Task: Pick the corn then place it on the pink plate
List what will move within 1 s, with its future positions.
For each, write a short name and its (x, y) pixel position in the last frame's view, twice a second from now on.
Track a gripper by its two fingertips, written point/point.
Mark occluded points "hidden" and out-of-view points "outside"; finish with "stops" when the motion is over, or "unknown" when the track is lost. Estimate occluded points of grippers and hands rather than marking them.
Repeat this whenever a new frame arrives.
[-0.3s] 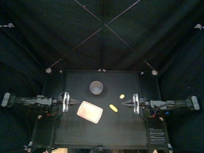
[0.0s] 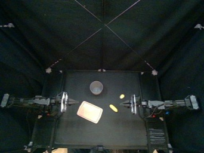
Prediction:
right gripper: (120, 104)/(120, 104) (119, 106)/(119, 107) (117, 104)/(114, 111)

